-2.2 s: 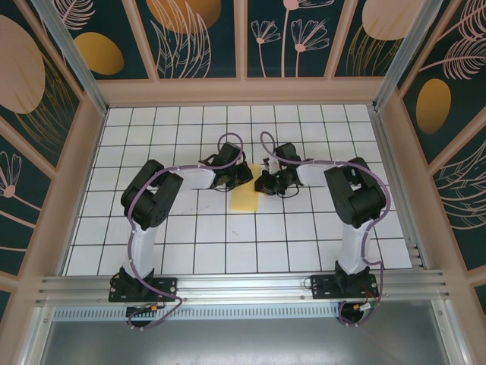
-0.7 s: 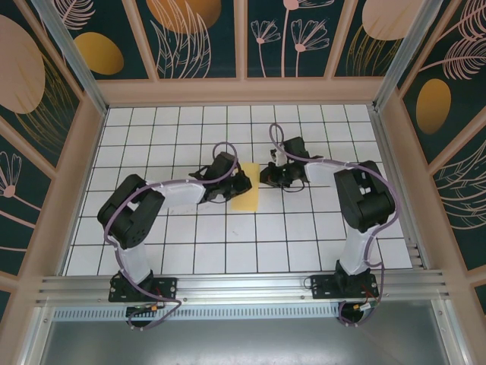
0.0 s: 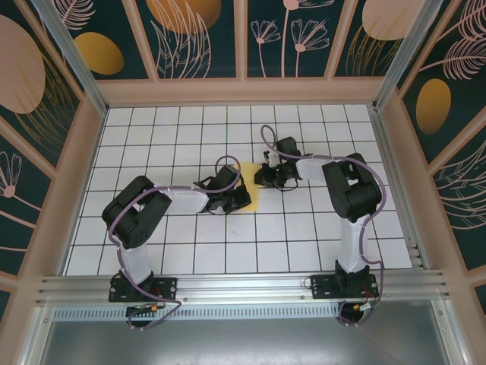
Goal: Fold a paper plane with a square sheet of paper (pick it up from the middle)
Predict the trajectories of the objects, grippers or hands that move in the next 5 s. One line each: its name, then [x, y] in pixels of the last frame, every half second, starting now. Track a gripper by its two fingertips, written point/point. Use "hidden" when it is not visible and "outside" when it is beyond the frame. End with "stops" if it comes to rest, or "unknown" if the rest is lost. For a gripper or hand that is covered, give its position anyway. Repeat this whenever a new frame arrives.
robot's left gripper: [248, 202]/[248, 202] [248, 202]/[248, 202] [248, 202]/[248, 202] [242, 197]/[248, 195] [217, 190]/[233, 182] [207, 198]/[228, 190] [210, 199]/[231, 190] [217, 200]/[235, 191] [221, 205]/[236, 196] [223, 205]/[238, 196] [226, 204]/[241, 195]
robot's right gripper: [255, 183]/[255, 183] [256, 175]/[256, 175] [260, 164]/[260, 164] [266, 159]/[270, 161] [255, 172]/[265, 175] [242, 176]/[253, 179] [239, 173]/[249, 176] [239, 172]/[249, 174] [244, 173]/[253, 175] stops

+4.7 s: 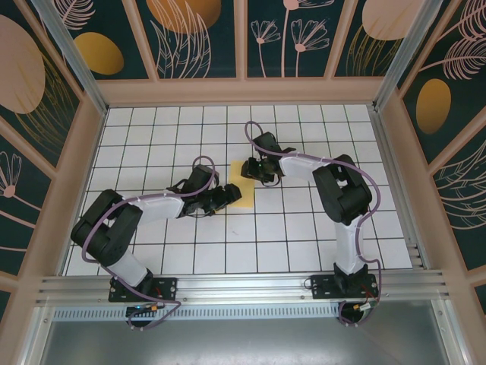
robot's left gripper: [224, 205]/[239, 196] [228, 202]/[243, 193] [226, 203]/[241, 194] [226, 204]/[240, 196] [226, 202]/[241, 193] [227, 203]/[241, 195] [232, 198]/[245, 190] [235, 194]/[246, 187] [237, 193]/[246, 187] [242, 187]/[251, 182] [244, 187]/[247, 185]
robot's right gripper: [245, 174]/[254, 176] [245, 174]/[254, 176] [246, 174]/[255, 177] [246, 174]/[255, 177] [246, 174]/[255, 177] [246, 174]/[254, 177] [246, 174]/[255, 177] [247, 174]/[255, 177] [247, 174]/[255, 177] [248, 173]/[256, 176] [254, 169]/[259, 172]

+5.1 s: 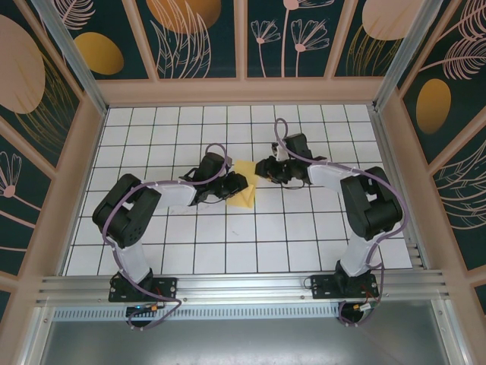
robot's right gripper: [255, 172]/[260, 175] [251, 183]/[255, 185] [253, 185]/[253, 185] [254, 184]/[254, 184] [255, 183]/[256, 183] [255, 182]/[255, 182] stops

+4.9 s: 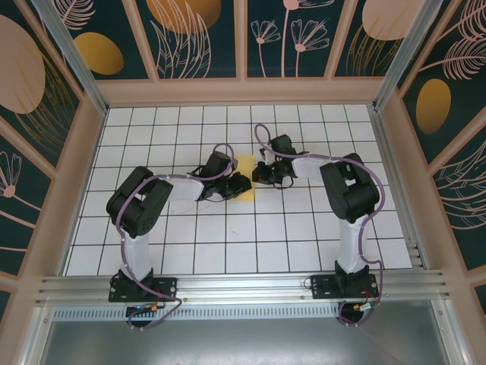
robot's left gripper: [248, 189]/[251, 187] [248, 189]/[251, 187] [248, 190]/[251, 188] [247, 190]/[249, 188] [247, 190]/[248, 188] [247, 189]/[248, 189] [247, 189]/[248, 189] [246, 189]/[248, 188] [243, 185]/[246, 184] [240, 183]/[242, 182] [231, 177]/[234, 175]
robot's right gripper: [253, 179]/[253, 179] [252, 178]/[252, 178] [252, 177]/[252, 177] [251, 175]/[252, 175] [258, 174]/[260, 175] [252, 192]/[252, 192] [253, 195]/[253, 195] stops

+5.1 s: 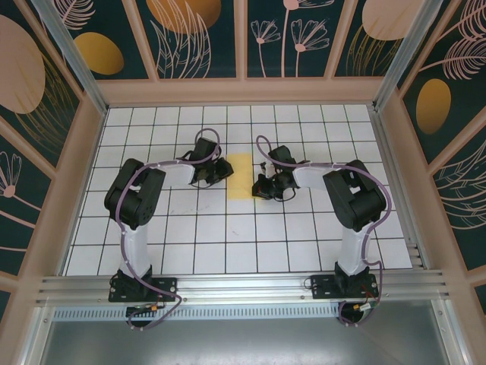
robot's left gripper: [227, 174]/[230, 172] [223, 164]/[226, 162] [239, 179]/[241, 178] [237, 180]/[239, 180] [237, 180]/[239, 180] [237, 180]/[238, 180] [236, 179]/[240, 177] [229, 183]/[236, 178] [229, 183]/[235, 179] [230, 184]/[237, 180] [235, 179]/[241, 175]
robot's right gripper: [253, 196]/[253, 196] [254, 196]/[254, 196] [254, 196]/[254, 196] [252, 190]/[252, 190] [247, 186]/[247, 186] [250, 194]/[250, 194] [259, 189]/[259, 189] [249, 170]/[251, 171] [248, 172]/[251, 173] [252, 172]/[252, 172] [253, 173]/[253, 173]

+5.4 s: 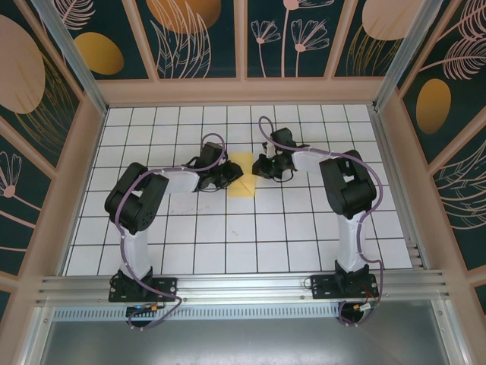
yellow sheet of paper: [241, 175] [224, 160] [207, 145] [191, 131] [204, 139] [218, 148] [227, 158] [228, 162] [229, 166] [229, 170] [229, 173]
robot's left gripper: [238, 176]/[241, 174] [239, 174]/[239, 174] [223, 146]/[223, 146] [203, 140]/[203, 140] [213, 157]/[213, 157] [227, 164]/[230, 165] [236, 165]/[246, 168] [222, 146]/[234, 143] [216, 161]/[221, 159] [219, 167]/[221, 166] [218, 182]/[220, 181]
robot's right gripper: [253, 173]/[254, 173] [264, 167]/[268, 169] [290, 146]/[308, 153] [307, 144]/[330, 157] [319, 147]/[340, 163] [321, 149]/[340, 166] [317, 150]/[335, 167] [284, 160]/[303, 173] [250, 168]/[265, 177] [247, 170]/[260, 178] [238, 183]/[249, 189]

